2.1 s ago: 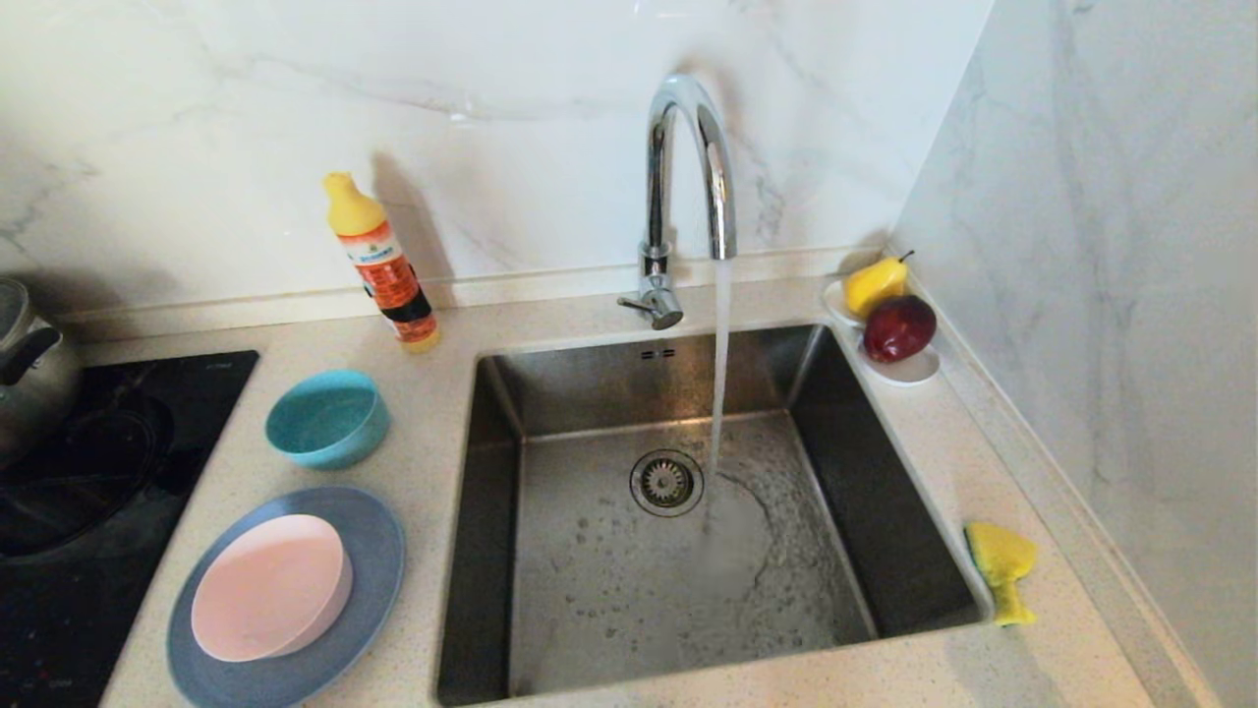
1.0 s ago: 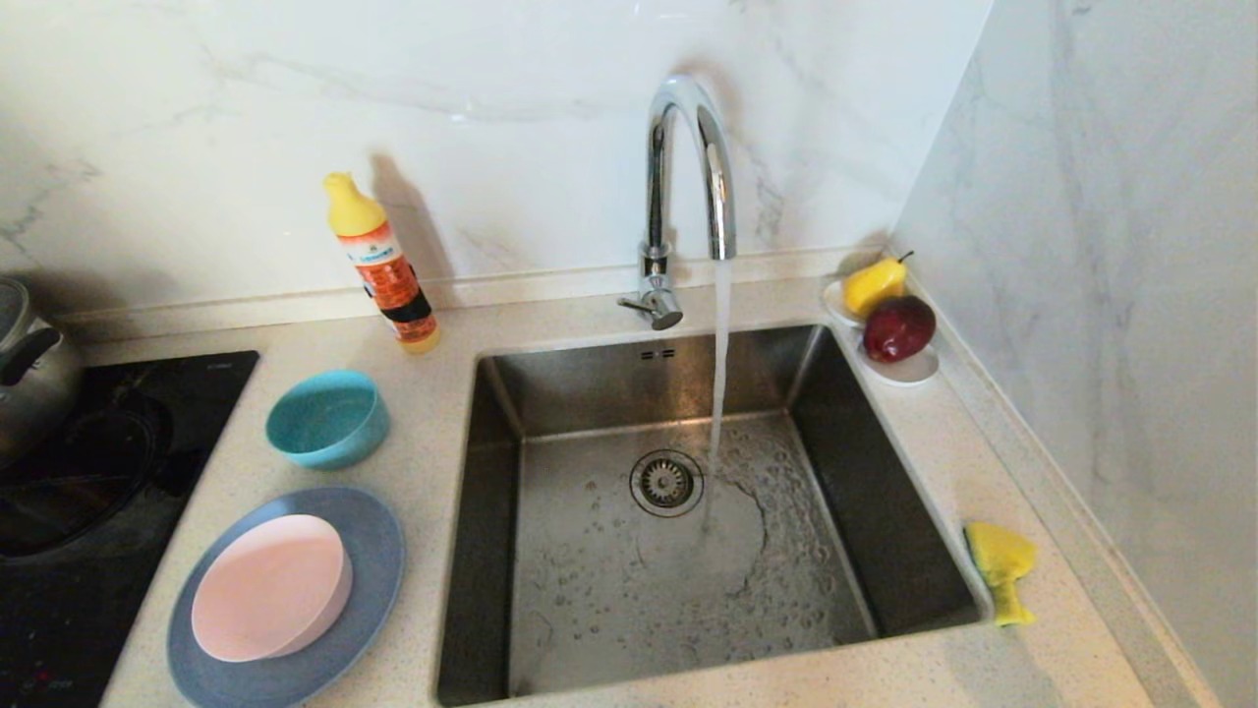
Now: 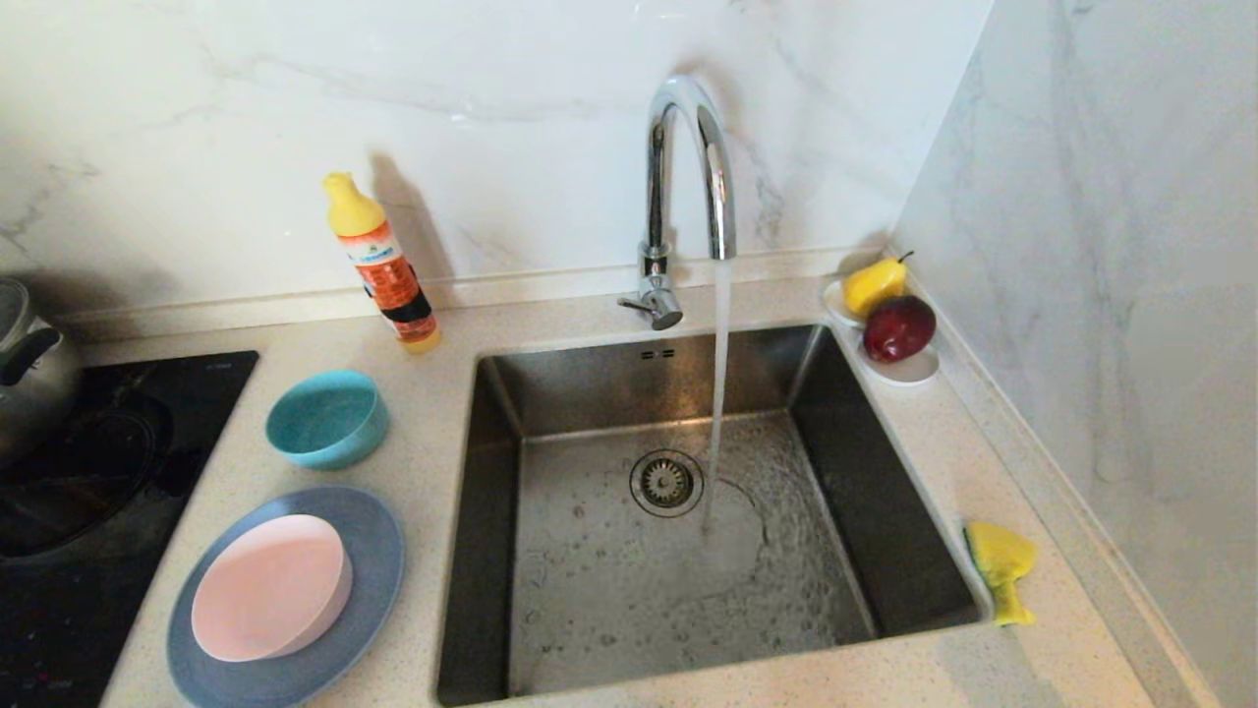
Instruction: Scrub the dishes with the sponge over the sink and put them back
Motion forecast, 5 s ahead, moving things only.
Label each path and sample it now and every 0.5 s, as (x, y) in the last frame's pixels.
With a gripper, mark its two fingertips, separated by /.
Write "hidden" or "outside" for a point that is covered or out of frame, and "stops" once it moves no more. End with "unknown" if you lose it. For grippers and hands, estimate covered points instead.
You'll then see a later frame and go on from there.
robot's right gripper: outside outside outside outside (1147, 661)/(1149, 661) (1119, 647)/(1121, 646) (1108, 651)/(1110, 650) (1108, 650)/(1110, 649) (1113, 648)/(1114, 647) (1063, 631)/(1120, 619) (1007, 598)/(1096, 597)

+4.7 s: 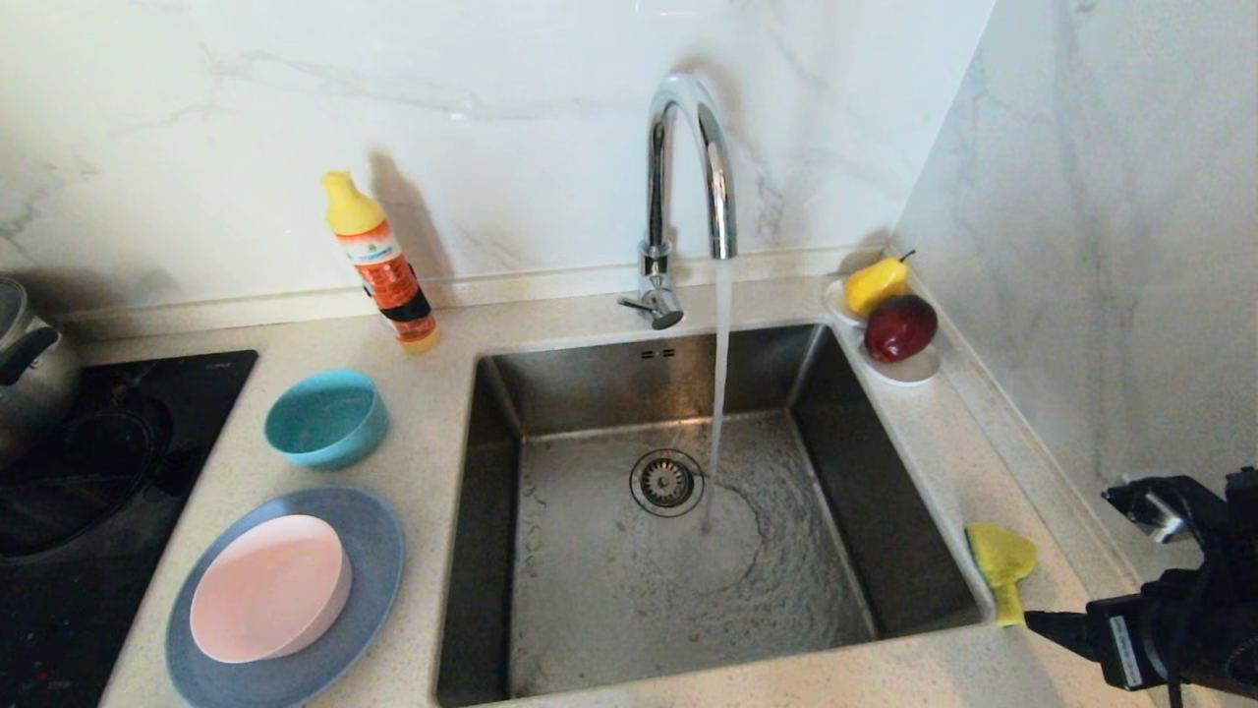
yellow-green sponge: (1000, 568) (1000, 568) (1000, 568) (1000, 568) (1000, 568) (1003, 569) (1016, 573) (1026, 572) (1028, 559) (1025, 552) (1016, 540)
robot's right gripper: (1033, 616)/(1110, 607) (994, 587)/(1088, 587) (984, 567)/(1085, 573) (981, 547)/(1083, 560) (982, 557)/(1084, 570) (982, 564)/(1085, 580) (1002, 568)/(1059, 577) (1028, 568)/(1031, 568) (1029, 554)/(1032, 554) (1030, 547)/(1032, 547) (1016, 541)/(1018, 541)

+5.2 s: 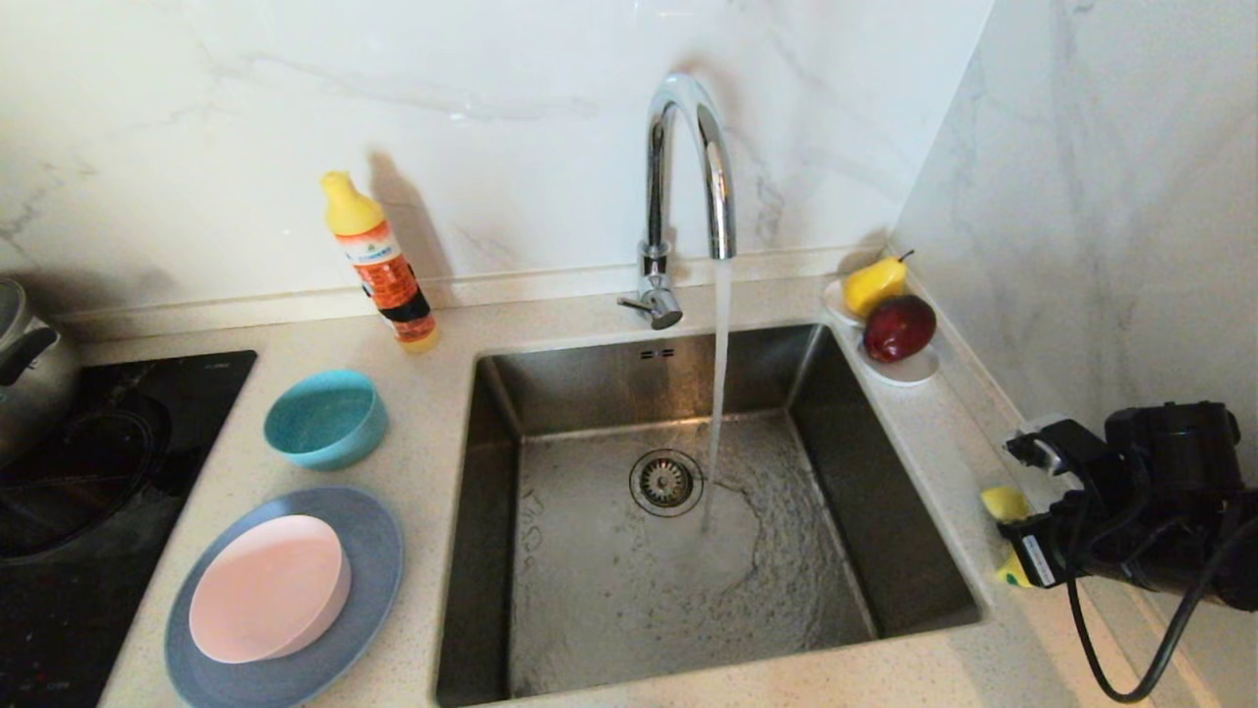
yellow-green sponge: (1012, 535) (999, 529) (993, 528) (989, 527) (991, 527) (986, 525) (966, 517) (947, 510) (932, 551) (920, 587) (920, 585)
robot's right gripper: (1007, 542)/(1024, 536) (983, 541)/(1041, 521) (980, 548)/(1057, 524) (982, 569)/(1069, 543) (1000, 568)/(1050, 553) (1022, 564)/(1024, 563) (1020, 538)/(1022, 538) (977, 548)/(978, 547) (946, 595)/(948, 594) (947, 633)/(949, 632) (947, 626)/(949, 625)

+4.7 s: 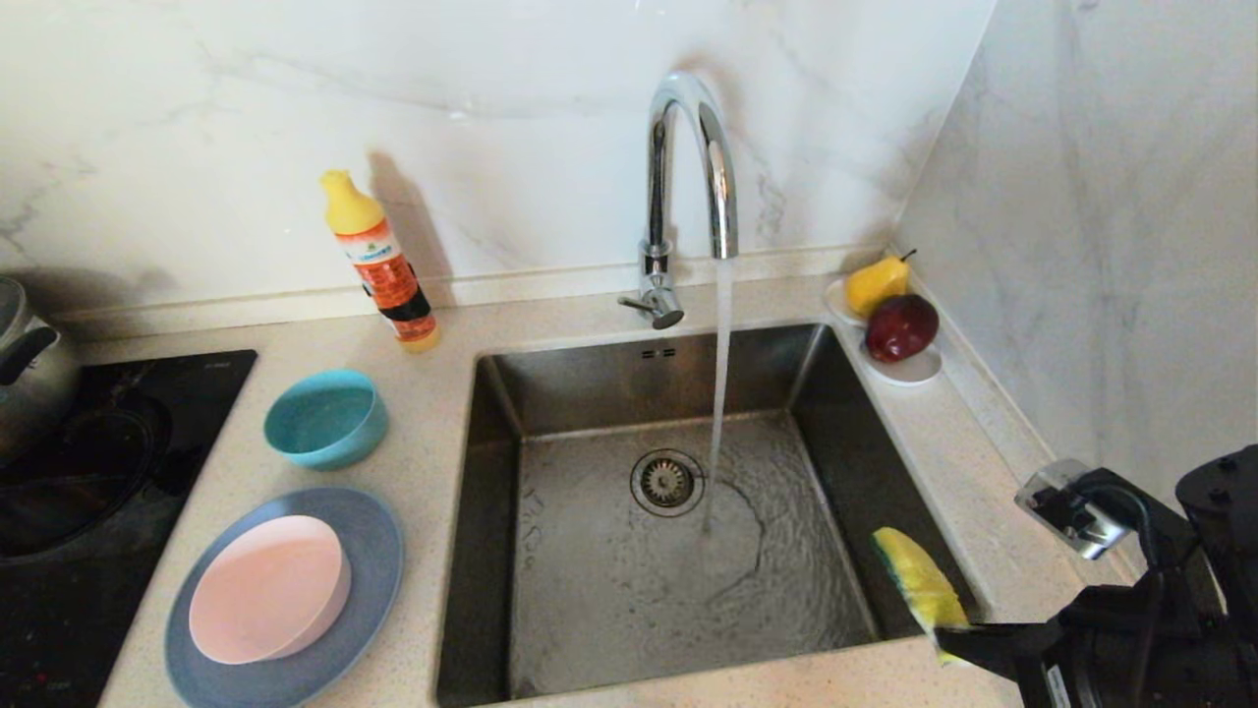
robot's left gripper: outside outside (141, 475)/(173, 467) (182, 501)/(261, 465) (200, 496)/(290, 449) (189, 460)/(283, 402) (220, 451)/(304, 391) (238, 464)/(319, 406) (234, 471)/(317, 415) (231, 464)/(307, 413) (258, 445)/(270, 437)

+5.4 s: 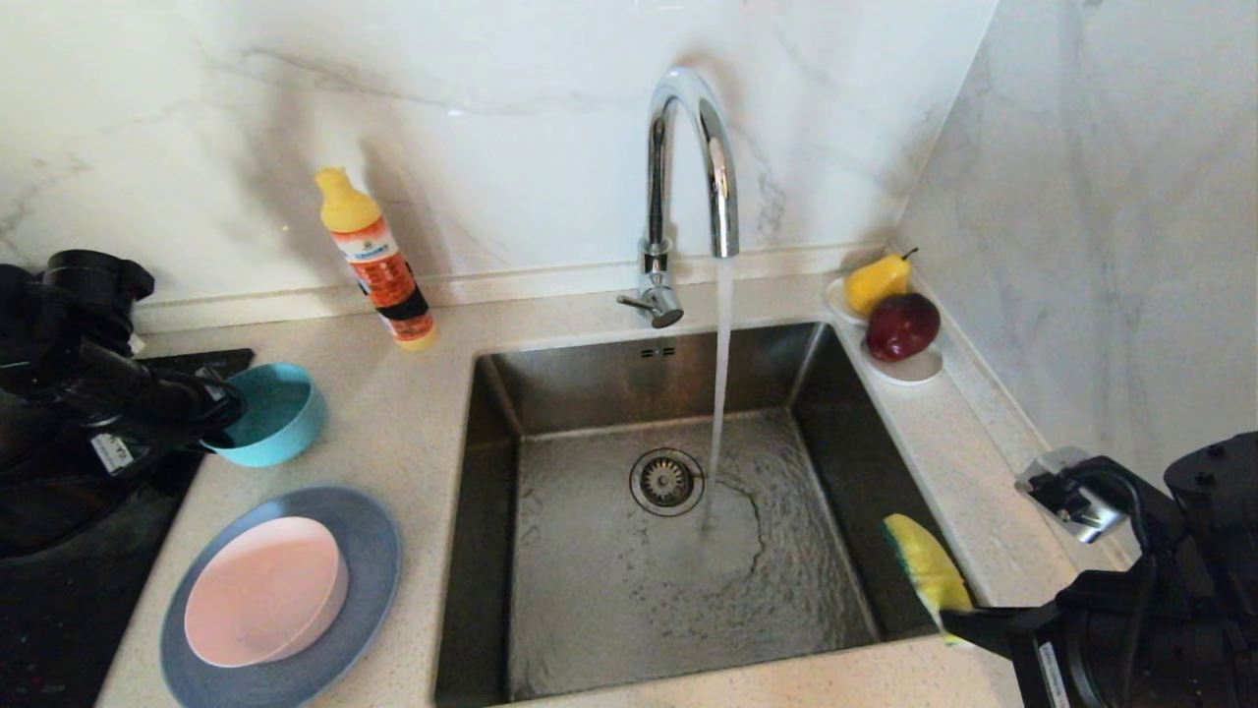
yellow-green sponge: (930, 576) (935, 574) (948, 567) (961, 560) (962, 550) (961, 546) (960, 547) (959, 549) (959, 547) (956, 551) (954, 566)
teal bowl: (261, 415) (182, 341) (335, 368) (505, 402) (625, 436) (687, 450) (699, 441) (710, 433) (710, 434) (683, 436) (608, 392)
robot's left gripper: (219, 447)/(222, 446) (139, 383)/(141, 382) (179, 316)/(182, 314) (444, 413)/(447, 413) (597, 454)/(599, 453) (645, 464)/(647, 463) (656, 458)/(658, 458) (659, 441)/(661, 441) (659, 446)/(661, 445) (641, 448)/(643, 447) (553, 399)/(555, 398)
robot's right gripper: (952, 615)/(954, 614) (955, 614)/(957, 613) (962, 610)/(964, 610) (981, 602)/(983, 601) (981, 589)/(983, 589) (983, 586)/(984, 585) (982, 587)/(984, 587) (979, 588)/(980, 587) (978, 586)/(980, 586) (977, 589)/(979, 588) (978, 605)/(980, 604)

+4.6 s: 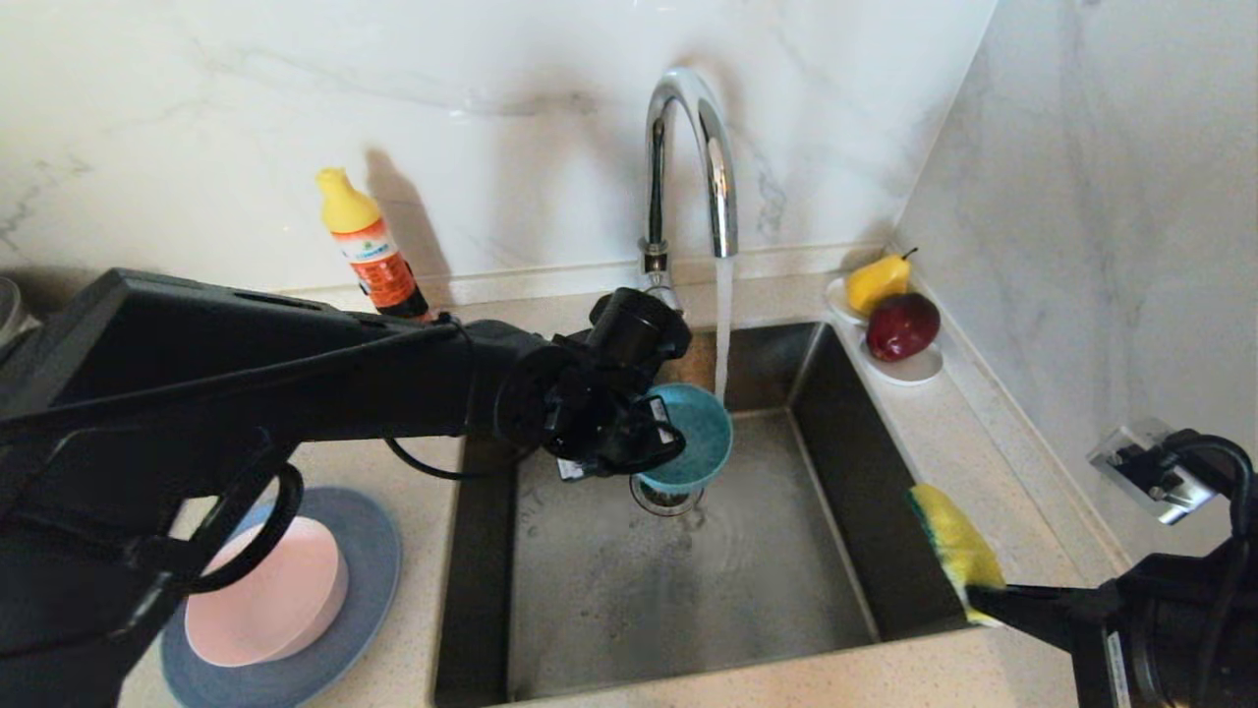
yellow-green sponge: (955, 553) (953, 569) (952, 584) (947, 598) (938, 605) (931, 599) (928, 595) (897, 578) (812, 540) (734, 519) (686, 518)
teal bowl: (676, 437) (591, 381) (557, 332) (544, 320) (539, 328) (529, 328) (529, 372) (525, 475) (543, 508) (575, 496) (586, 497)
robot's left gripper: (624, 446)/(626, 445) (537, 387)/(540, 386) (499, 323)/(502, 323) (498, 317)/(501, 316) (492, 310)/(494, 310) (485, 307)/(487, 307) (499, 368)/(501, 368) (474, 465)/(476, 465) (496, 495)/(498, 495) (530, 477)/(533, 477) (546, 470)/(548, 470)
robot's right gripper: (978, 591)/(979, 590) (976, 610)/(978, 609) (973, 628)/(975, 627) (968, 642)/(969, 642) (961, 646)/(963, 646) (952, 640)/(954, 639) (954, 635)/(956, 634) (923, 621)/(924, 619) (841, 581)/(843, 580) (727, 578)/(729, 576) (651, 579)/(653, 578)

